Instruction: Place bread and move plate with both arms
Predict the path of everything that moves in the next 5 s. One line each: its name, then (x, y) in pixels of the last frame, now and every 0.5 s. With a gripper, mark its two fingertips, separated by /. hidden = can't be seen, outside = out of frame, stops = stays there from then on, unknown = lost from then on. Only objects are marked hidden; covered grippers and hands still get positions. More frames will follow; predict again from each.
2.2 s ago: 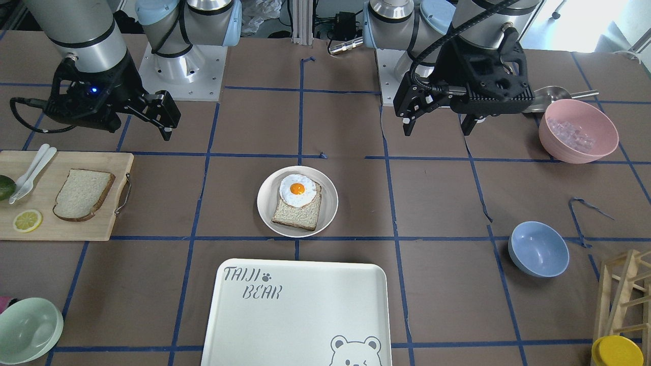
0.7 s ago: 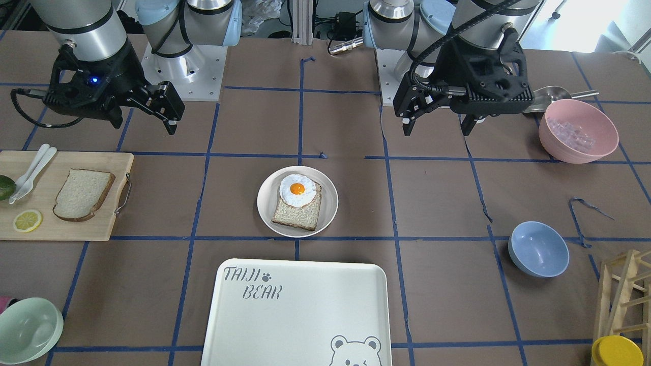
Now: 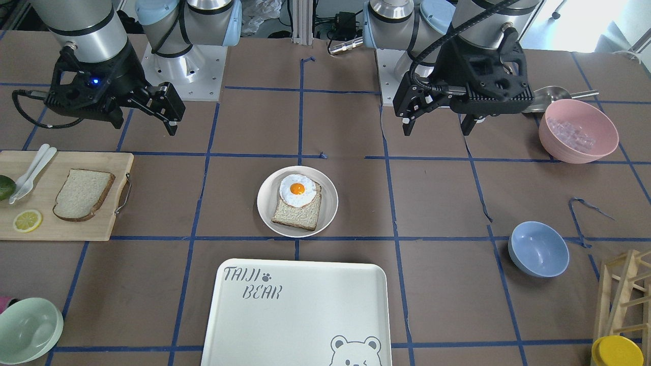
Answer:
robot's right gripper: (173, 132)/(124, 126) (175, 135)/(127, 129) (173, 140)/(126, 133) (140, 159)/(94, 148) (104, 191)/(65, 176) (86, 213)/(52, 198) (86, 219)/(59, 205) (92, 218)/(69, 206) (94, 218)/(72, 207) (92, 215)/(79, 208) (87, 213)/(83, 211)

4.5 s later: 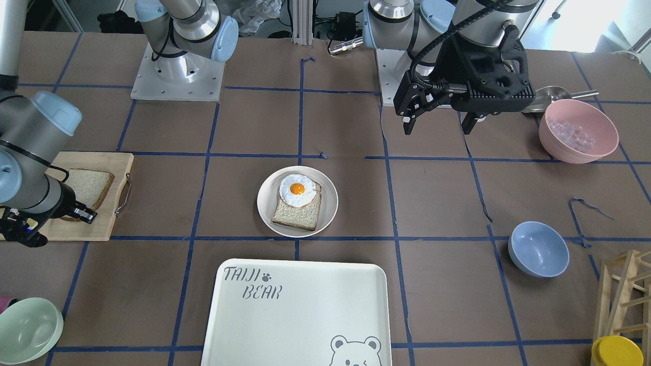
plain bread slice: (83, 194) (83, 194) (82, 189) (103, 189) (125, 189) (171, 187) (224, 184) (271, 181) (300, 180) (297, 184) (293, 194)
robot's right gripper: (92, 215)/(79, 208) (87, 213)/(83, 211) (84, 203)/(80, 201) (79, 194)/(76, 193) (101, 195)/(98, 194) (189, 191)/(186, 190) (245, 189)/(242, 187) (293, 188)/(291, 186) (300, 182)/(298, 180) (296, 188)/(294, 186) (297, 210)/(295, 207)

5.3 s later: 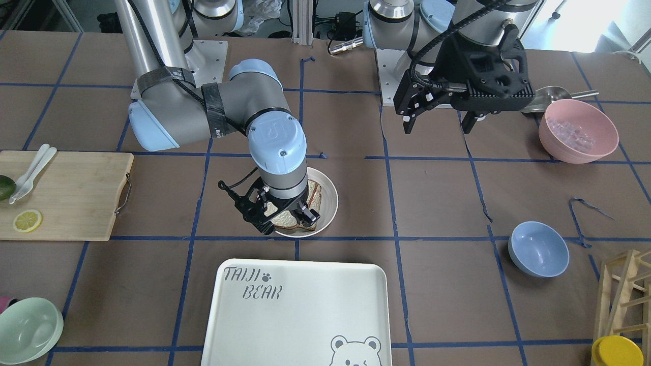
plain bread slice: (291, 200) (291, 200) (290, 199) (290, 199) (290, 199) (290, 199) (290, 199) (290, 199) (291, 203) (288, 229) (285, 256)
white round plate: (297, 201) (297, 201) (297, 201) (297, 201) (297, 201) (297, 201) (297, 201) (297, 201) (298, 205) (296, 230) (294, 255)
bread slice with egg topping: (298, 206) (298, 206) (298, 206) (298, 206) (298, 206) (298, 206) (298, 206) (298, 207) (299, 210) (298, 236) (297, 262)
robot's left gripper: (461, 130)/(409, 130) (461, 130)/(408, 130) (461, 130)/(408, 130) (448, 136)/(399, 137) (396, 174)/(356, 179) (363, 183)/(329, 190) (349, 185)/(321, 191) (345, 189)/(321, 194) (332, 192)/(329, 193) (331, 195)/(329, 196) (333, 216)/(331, 216)
robot's right gripper: (299, 218)/(287, 207) (286, 215)/(251, 194) (252, 189)/(207, 183) (184, 165)/(133, 170) (163, 150)/(109, 155) (160, 149)/(105, 154) (159, 149)/(105, 155) (159, 149)/(105, 155) (159, 148)/(105, 154) (161, 143)/(106, 148) (161, 142)/(107, 147)

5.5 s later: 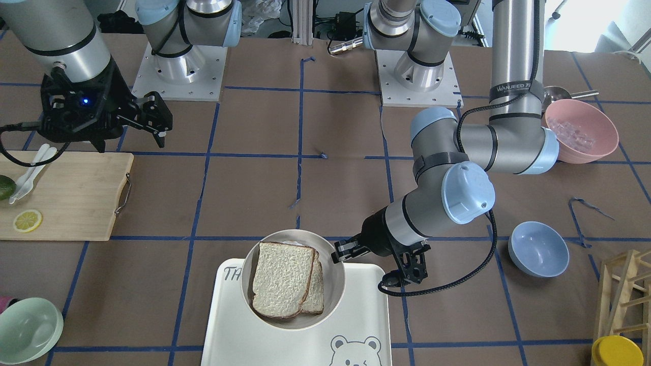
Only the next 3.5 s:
plain bread slice: (283, 280) (287, 299) (291, 317) (291, 323) stops
white round plate: (293, 279) (297, 297) (300, 314) (300, 318) stops
bread slice with egg topping: (296, 286) (299, 303) (302, 320) (303, 323) stops
robot's left gripper: (333, 256)/(332, 256) (334, 284)/(333, 284) (338, 291)/(336, 292) (346, 284)/(332, 290) (366, 230)/(332, 243) (390, 157)/(352, 166) (416, 108)/(373, 110) (443, 110)/(396, 108)
robot's right gripper: (161, 144)/(106, 148) (161, 146)/(106, 150) (161, 145)/(107, 150) (161, 145)/(106, 150) (162, 143)/(108, 147) (164, 137)/(111, 134) stops

